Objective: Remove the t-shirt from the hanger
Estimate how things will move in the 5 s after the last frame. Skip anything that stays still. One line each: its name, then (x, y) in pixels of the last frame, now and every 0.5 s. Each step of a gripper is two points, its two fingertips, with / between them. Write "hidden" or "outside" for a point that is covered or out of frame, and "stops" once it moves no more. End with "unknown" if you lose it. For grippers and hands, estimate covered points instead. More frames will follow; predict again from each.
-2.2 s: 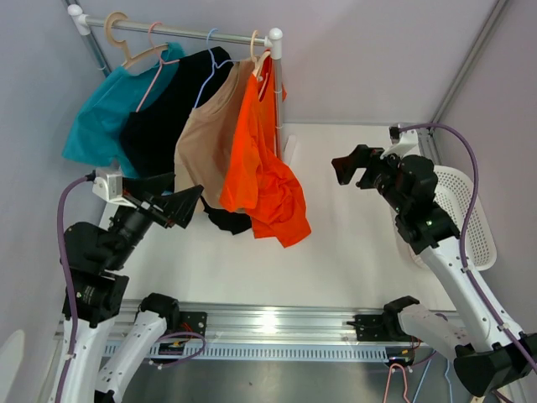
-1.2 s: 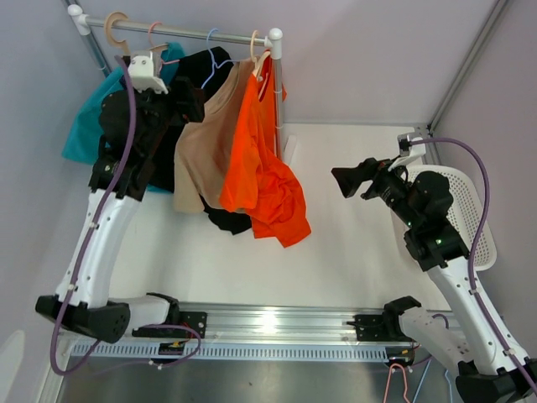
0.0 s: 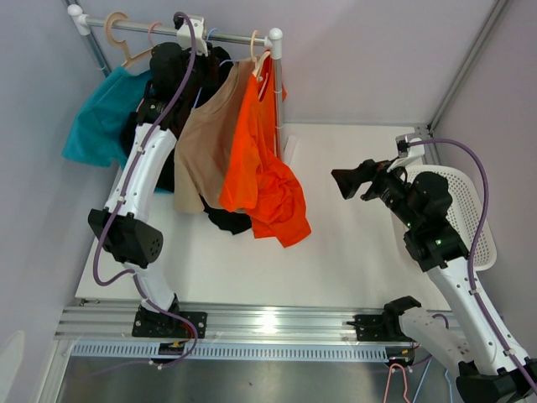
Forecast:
beige t-shirt: (210, 139) (207, 134) (209, 170) (212, 206) (210, 206) (214, 218) (222, 219) (226, 217) (250, 237) (273, 268) (291, 295)
blue wire hanger: (216, 77) (200, 73) (184, 112) (181, 155) (180, 160) (180, 157) (175, 199) (149, 232) (154, 184) (170, 149) (186, 126)
black t-shirt: (183, 139) (183, 139) (186, 138) (190, 137) (190, 137) (189, 137) (186, 134) (184, 133) (191, 144) (207, 163) (222, 180)
pink wire hanger: (166, 74) (166, 74) (166, 74) (166, 74) (166, 74) (166, 74) (166, 74) (166, 74) (165, 77) (176, 82) (188, 87)
orange t-shirt: (264, 164) (265, 164) (266, 165) (267, 163) (269, 158) (270, 159) (272, 153) (274, 155) (275, 155) (282, 152) (289, 149)
robot's left gripper: (211, 60)/(218, 62) (201, 41)/(201, 41) (167, 107)/(167, 107) (164, 148)/(164, 148) (167, 151)/(167, 151) (168, 132)/(168, 132) (169, 156)/(169, 156) (129, 221)/(129, 221) (144, 141)/(144, 141) (180, 96)/(180, 96) (185, 87)/(185, 87)
robot's right gripper: (334, 170)/(360, 164) (332, 171)/(358, 165) (299, 201)/(317, 184) (245, 276)/(248, 243) (205, 264)/(211, 247) (211, 303)/(211, 303) (223, 251)/(223, 251) (206, 203)/(224, 193) (246, 231)/(247, 230) (267, 300)/(268, 298) (286, 290)/(288, 288)

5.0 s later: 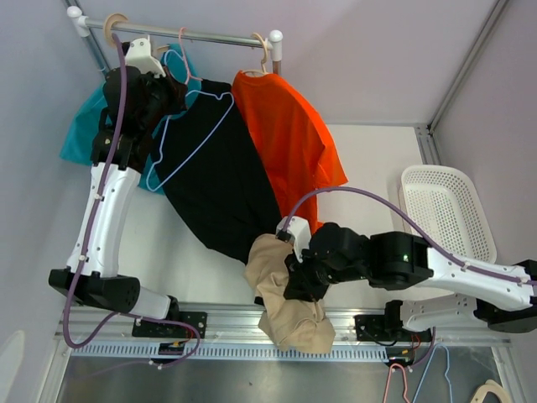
beige t-shirt: (290, 296) (299, 286) (307, 277) (352, 245) (375, 218) (387, 150) (423, 180) (434, 218) (435, 219) (437, 220) (441, 221)
blue wire hanger: (185, 125) (188, 132) (189, 137) (192, 146) (188, 142) (190, 131) (193, 124) (195, 133) (189, 143) (184, 150) (184, 148)
black t-shirt: (222, 181) (224, 175) (225, 174) (228, 170) (224, 179) (224, 179) (224, 178) (226, 180) (227, 182) (226, 188) (218, 194)
pink wire hanger: (188, 87) (190, 85) (190, 84) (187, 82) (188, 78) (196, 71) (201, 69) (204, 77) (200, 82) (197, 87) (198, 90)
orange t-shirt: (289, 149) (284, 144) (282, 143) (280, 140) (277, 143) (277, 148) (278, 154) (276, 156) (277, 153) (277, 152) (274, 159)
robot's left gripper: (185, 87)/(185, 87) (188, 96)/(188, 96) (190, 103)/(190, 103) (187, 113)/(187, 113) (186, 112)/(186, 112) (191, 95)/(191, 95) (192, 74)/(192, 74) (193, 103)/(193, 103) (178, 106)/(178, 106) stops
robot's right gripper: (286, 291)/(288, 289) (296, 274)/(301, 271) (312, 257)/(313, 257) (368, 225)/(369, 225) (387, 184)/(389, 184) (388, 125)/(390, 125) (463, 143)/(465, 144) (462, 201)/(463, 202) (461, 192)/(462, 196) (446, 169)/(461, 196) (442, 164)/(459, 190)

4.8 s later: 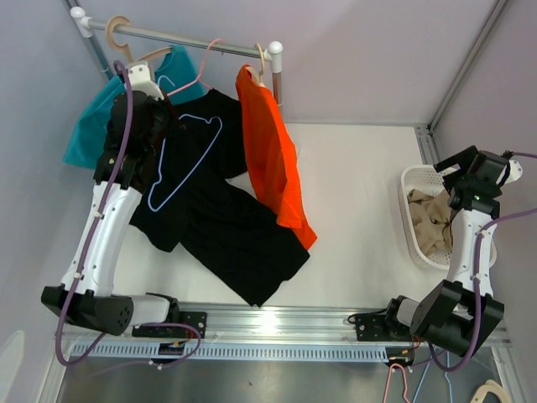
blue wire hanger: (180, 148) (191, 147) (193, 156) (187, 147) (180, 137) (178, 126) (185, 137) (176, 138) (176, 136) (175, 141) (173, 148)
black t-shirt: (216, 198) (221, 186) (223, 191) (216, 190) (214, 188) (214, 183) (218, 186) (217, 186) (216, 189) stops
pink wire hanger: (196, 92) (202, 86) (202, 92) (191, 89) (183, 85) (182, 75) (198, 86) (196, 85) (198, 86) stops
orange t-shirt: (274, 155) (274, 166) (265, 166) (269, 169) (276, 169) (277, 166) (276, 169) (268, 168) (274, 169) (272, 169) (269, 168)
robot's left gripper: (176, 110)/(176, 110) (190, 119)/(190, 119) (196, 122)/(196, 122) (181, 114)/(181, 114) (169, 108)/(169, 108) (167, 94)/(167, 94) (178, 112)/(178, 112) (169, 111)/(169, 111) (168, 102)/(168, 102) (175, 131)/(175, 131) (168, 121)/(168, 121)
robot's right gripper: (443, 165)/(459, 192) (443, 161)/(460, 187) (439, 160)/(457, 186) (438, 158)/(456, 184) (434, 158)/(453, 183) (429, 157)/(448, 181) (428, 157)/(447, 180) (423, 157)/(442, 181) (422, 157)/(442, 180) (417, 155)/(437, 178) (412, 157)/(432, 178)

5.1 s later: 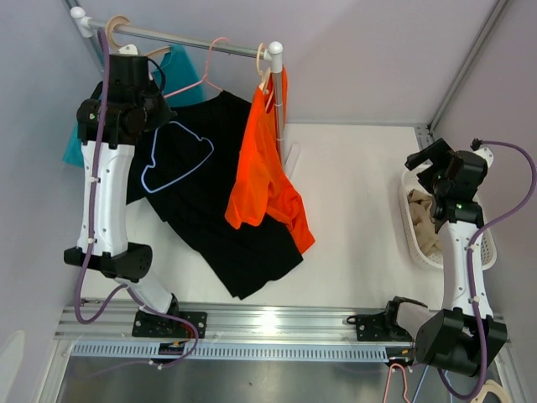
blue wire hanger: (173, 149) (179, 149) (182, 149) (185, 143) (186, 136) (190, 138) (201, 145) (211, 162) (192, 177) (160, 172) (141, 145)
black t-shirt: (215, 191) (218, 191) (221, 190) (221, 190) (221, 189) (223, 189) (226, 190) (226, 191) stops
pink wire hanger: (201, 89) (206, 91) (209, 91) (213, 89) (216, 87) (217, 87) (224, 88) (224, 91) (221, 93) stops
robot's left gripper: (166, 115)/(166, 115) (181, 125)/(181, 125) (179, 124)/(179, 124) (183, 121)/(183, 121) (194, 107)/(194, 107) (194, 117)/(194, 117) (210, 117)/(210, 117) (231, 135)/(231, 135) (203, 153)/(203, 153) (149, 122)/(149, 122) (131, 94)/(131, 94)
robot's right gripper: (411, 157)/(431, 178) (401, 160)/(422, 180) (397, 162)/(418, 181) (393, 161)/(414, 180) (392, 161)/(413, 180) (390, 162)/(411, 180) (390, 162)/(410, 180) (389, 162)/(410, 180) (388, 162)/(409, 180) (386, 162)/(407, 179) (383, 161)/(404, 179)

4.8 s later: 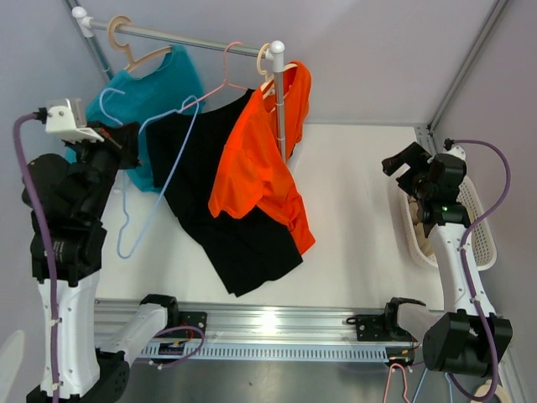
blue wire hanger: (147, 166) (135, 121) (139, 92) (149, 73) (164, 80) (175, 79) (182, 84) (182, 88) (178, 89) (175, 91) (172, 91)
robot's left gripper: (137, 121)/(137, 121) (126, 82)/(126, 82) (135, 61)/(135, 61) (148, 35)/(148, 35) (170, 46)/(170, 46) (160, 59)/(175, 59) (161, 55)/(182, 59) (208, 77)/(224, 83) (217, 77)/(234, 84) (206, 72)/(224, 80) (202, 67)/(222, 78)
robot's right gripper: (385, 161)/(406, 178) (382, 161)/(403, 178) (380, 161)/(402, 178) (378, 162)/(400, 178) (377, 162)/(398, 178) (375, 162)/(397, 178) stops

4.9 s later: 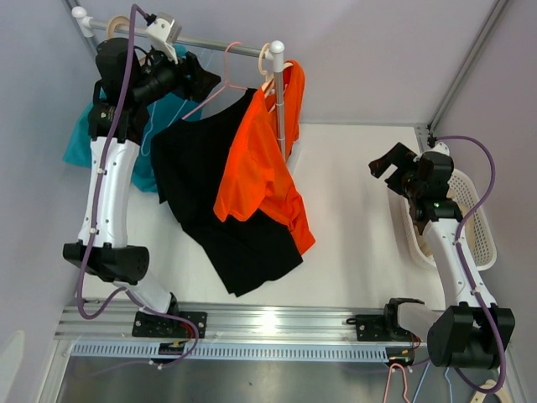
blue wire hanger: (171, 92) (181, 82) (180, 77) (182, 77) (185, 79) (185, 81) (182, 83) (176, 89) stops
black t-shirt: (224, 193) (225, 191) (220, 185) (218, 207) (222, 217) (225, 222) (223, 228) (230, 242) (244, 247) (248, 256) (277, 287)
pink wire hanger: (222, 94) (221, 89) (204, 81) (174, 119) (167, 134) (169, 139) (180, 140) (177, 147) (117, 221) (114, 225) (126, 216)
orange t-shirt: (264, 162) (266, 160) (266, 162) (273, 168) (275, 167) (277, 165) (276, 166) (277, 166) (275, 160) (273, 153) (273, 156)
robot's left gripper: (200, 67)/(220, 78) (233, 76)/(233, 76) (215, 65)/(215, 65) (174, 97)/(174, 97) (159, 123)/(159, 123) (164, 127)/(164, 127) (177, 123)/(177, 123) (179, 121)/(179, 121) (116, 168)/(116, 168) (109, 180)/(109, 180) (119, 167)/(119, 167)
robot's right gripper: (371, 164)/(393, 179) (371, 164)/(393, 179) (371, 164)/(393, 179) (312, 169)/(337, 167) (231, 250)/(243, 219) (187, 246)/(203, 218) (194, 251)/(194, 251) (204, 265)/(204, 265) (224, 213)/(230, 210) (216, 240)/(239, 226) (248, 323)/(250, 320)

